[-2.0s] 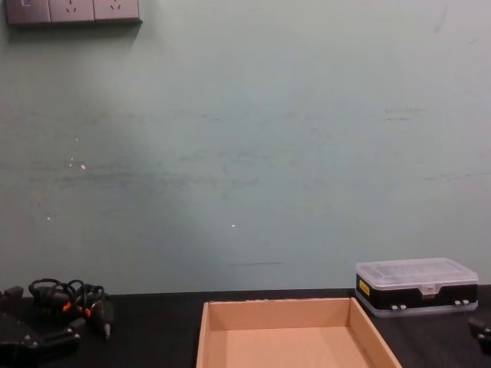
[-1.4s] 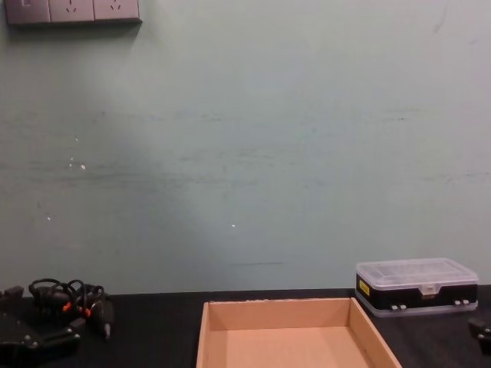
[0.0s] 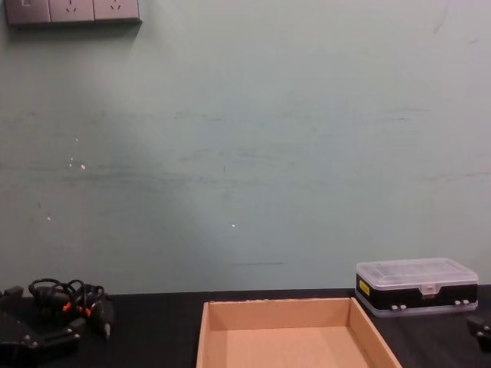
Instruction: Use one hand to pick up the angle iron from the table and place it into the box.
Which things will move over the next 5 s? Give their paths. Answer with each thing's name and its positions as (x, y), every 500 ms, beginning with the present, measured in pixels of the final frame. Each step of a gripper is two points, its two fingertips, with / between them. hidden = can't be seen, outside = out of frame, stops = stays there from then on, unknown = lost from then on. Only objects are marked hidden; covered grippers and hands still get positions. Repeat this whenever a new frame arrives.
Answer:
robot's right gripper: (474, 325)/outside (471, 297)/outside (478, 303)/(489, 236) outside/(462, 317) outside outside outside outside outside outside outside

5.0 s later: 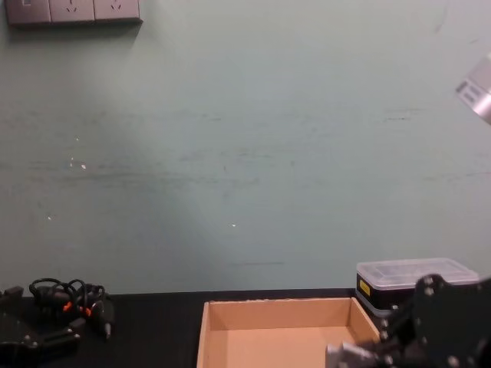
silver angle bracket: (351, 365) (342, 314) (330, 318) (323, 339) (321, 353) (320, 361) stops
robot's right gripper: outside (340, 311)/(342, 306) (323, 313)/(326, 309) (319, 337)/(322, 332) (316, 347)/(324, 334) (313, 335)/(336, 302) (348, 320)/(374, 271) (402, 342)/(403, 272) outside/(427, 328) outside outside

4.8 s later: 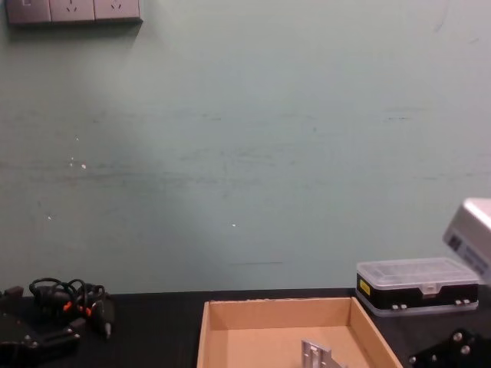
silver angle bracket: hidden hidden hidden hidden hidden hidden hidden (300, 324) (270, 302) (260, 315) (264, 333)
robot's right gripper: outside outside outside outside outside outside outside (330, 346)/(328, 339) (271, 297)/(273, 293) (261, 316)/(264, 313) (265, 337)/(269, 334)

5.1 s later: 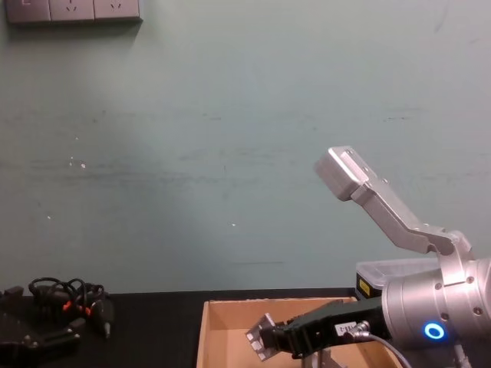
silver angle bracket: (265, 337) (265, 347) (262, 366) stops
robot's right gripper: (266, 338)/(269, 335) (266, 349)/(269, 346) (253, 345)/(269, 334) (246, 334)/(281, 307) (286, 323)/(329, 290) outside/(347, 335) outside outside outside outside outside

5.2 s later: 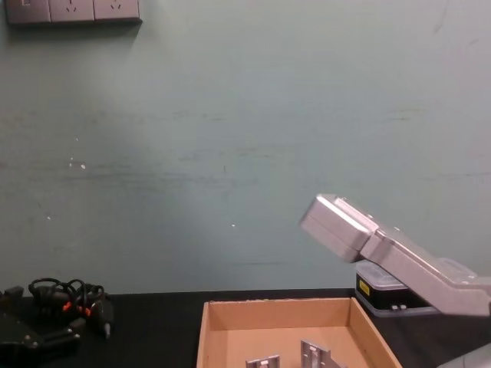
silver angle bracket: hidden hidden hidden (319, 348) (338, 309) (340, 304) (335, 312) (332, 325) (332, 336) (333, 343) (333, 343)
robot's right gripper: outside outside outside (315, 336)/(319, 332) (338, 293)/(342, 291) (332, 290)/(336, 288) (325, 301)/(329, 300) (320, 315)/(324, 313) (321, 325)/(327, 322) (312, 322)/(339, 310) (306, 297)/(352, 273)

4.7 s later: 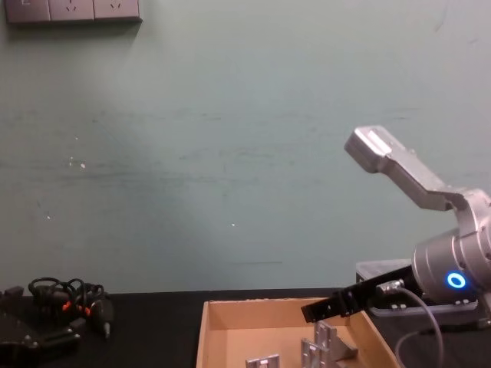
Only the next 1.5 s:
robot's right gripper: (308, 315)/(343, 299) (318, 280)/(364, 250) (364, 267)/(412, 223) (395, 276)/(446, 230)

